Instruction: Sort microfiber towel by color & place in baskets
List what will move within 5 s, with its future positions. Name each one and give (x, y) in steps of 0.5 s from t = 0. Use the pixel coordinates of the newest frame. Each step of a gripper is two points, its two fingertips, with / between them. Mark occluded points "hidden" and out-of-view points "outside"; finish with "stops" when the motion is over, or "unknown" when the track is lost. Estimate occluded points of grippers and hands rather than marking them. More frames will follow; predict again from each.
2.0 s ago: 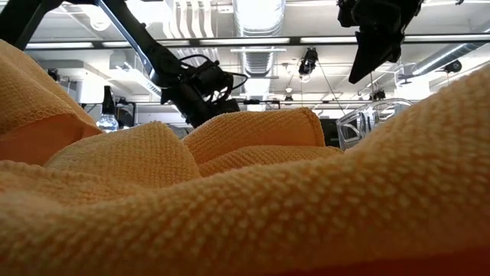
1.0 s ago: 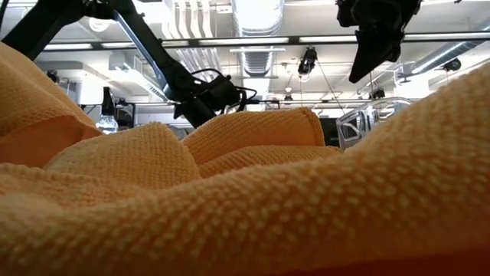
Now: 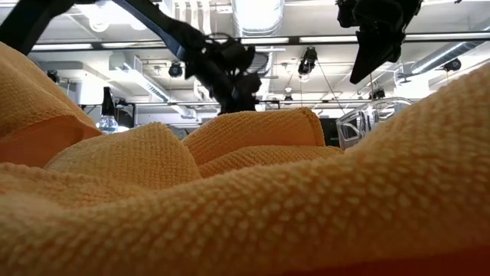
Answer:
robot's left gripper: (263, 129)/(264, 128) (246, 73)/(247, 71) (244, 93)/(245, 91) (250, 136)/(254, 131) (261, 149)/(267, 143) (253, 172)/(259, 168) (253, 178)/(260, 174) (253, 178)/(258, 175) (255, 175)/(256, 175) (261, 144)/(261, 144) (258, 79)/(258, 79)

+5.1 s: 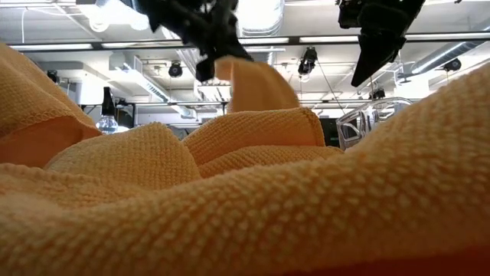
orange microfiber towel: (260, 103) (189, 84) (118, 66) (65, 57) (40, 60) (32, 72) stops
robot's left gripper: (255, 63)/(255, 63) (215, 10)/(215, 10) outside outside outside outside outside outside outside outside (156, 14)/(164, 10)
robot's right gripper: (353, 82)/(354, 82) (354, 83)/(354, 83) (348, 80)/(348, 80) (347, 81)/(347, 81) (347, 81)/(347, 81) (362, 99)/(362, 99) (378, 115)/(378, 115) (377, 115)/(377, 115) (367, 111)/(367, 111) (363, 109)/(363, 109) (334, 64)/(334, 64)

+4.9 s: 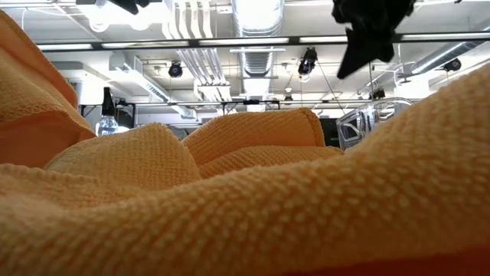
robot's left gripper: (146, 8)/(154, 1) (192, 44)/(199, 46) (221, 66)/(228, 64) (214, 74)/(220, 70) (213, 79)/(219, 75) (218, 71)/(225, 67) (217, 69)/(224, 64) (220, 68)/(226, 63) (220, 68)/(226, 63) (222, 78)/(229, 73) (227, 86)/(234, 81)
robot's right gripper: (339, 75)/(339, 75) (322, 39)/(322, 39) (322, 40)/(322, 40) (344, 53)/(344, 53) (363, 45)/(363, 45) (361, 59)/(361, 59) (377, 86)/(377, 86) (373, 119)/(373, 119) (364, 121)/(364, 121) (366, 125)/(366, 125) (365, 128)/(366, 127)

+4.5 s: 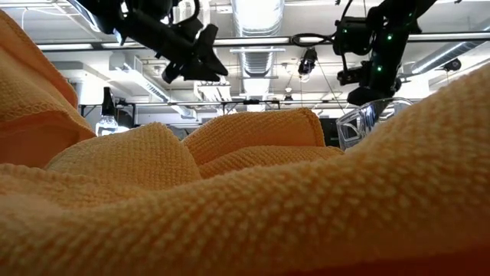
robot's left gripper: (222, 78)/(229, 73) (227, 86)/(234, 81) (228, 84)/(235, 79) (228, 83)/(235, 78) (229, 88)/(236, 83) (234, 93)/(242, 89) (235, 92)/(242, 87) (235, 91)/(242, 86) (236, 97)/(244, 91) stops
robot's right gripper: (366, 125)/(366, 125) (365, 128)/(366, 127) (361, 128)/(365, 127) (372, 136)/(376, 134) (371, 137)/(371, 135) (365, 138)/(362, 136) (364, 140)/(359, 137) (360, 139)/(357, 136) (368, 155)/(364, 152) (369, 168)/(367, 166) (368, 166)/(368, 166)

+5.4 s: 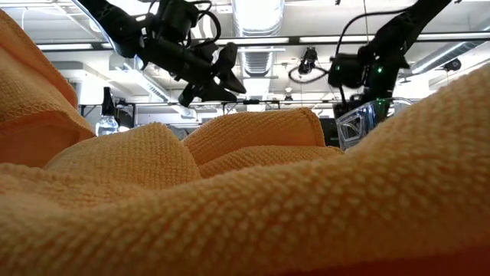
orange microfiber towel: hidden (341, 141) (332, 119) (312, 111) (289, 106) (285, 99) (282, 95) (278, 94) (277, 94) (273, 95) (268, 98)
robot's left gripper: (239, 96)/(246, 90) (241, 95)/(249, 88) (258, 62)/(264, 53) (261, 44)/(266, 36) (258, 48)/(264, 42) (254, 55)/(260, 50) (255, 53)/(261, 47) (256, 52)/(260, 48) stops
robot's right gripper: (361, 158)/(361, 158) (343, 116)/(343, 116) (330, 79)/(330, 79) (304, 59)/(304, 59) (280, 58)/(280, 58) (278, 39)/(278, 39) (275, 37)/(275, 37) (273, 37)/(273, 37) (273, 37)/(273, 37) (272, 36)/(274, 38) (281, 42)/(283, 42)

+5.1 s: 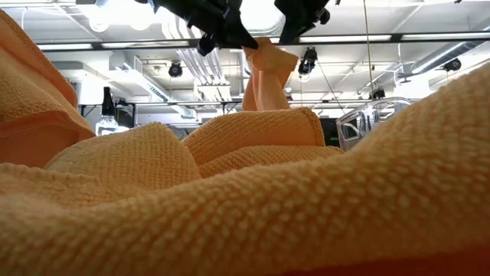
orange microfiber towel: (267, 98) (249, 71) (199, 48) (103, 33) (57, 42) (42, 68) (38, 77) stops
robot's left gripper: (258, 46)/(258, 46) (238, 8)/(238, 8) outside outside outside outside outside outside outside outside outside
robot's right gripper: (283, 44)/(285, 44) (294, 58)/(296, 58) (296, 78)/(299, 78) (295, 113)/(298, 112) (297, 112)/(300, 111) (307, 107)/(310, 106) (315, 109)/(317, 108) stops

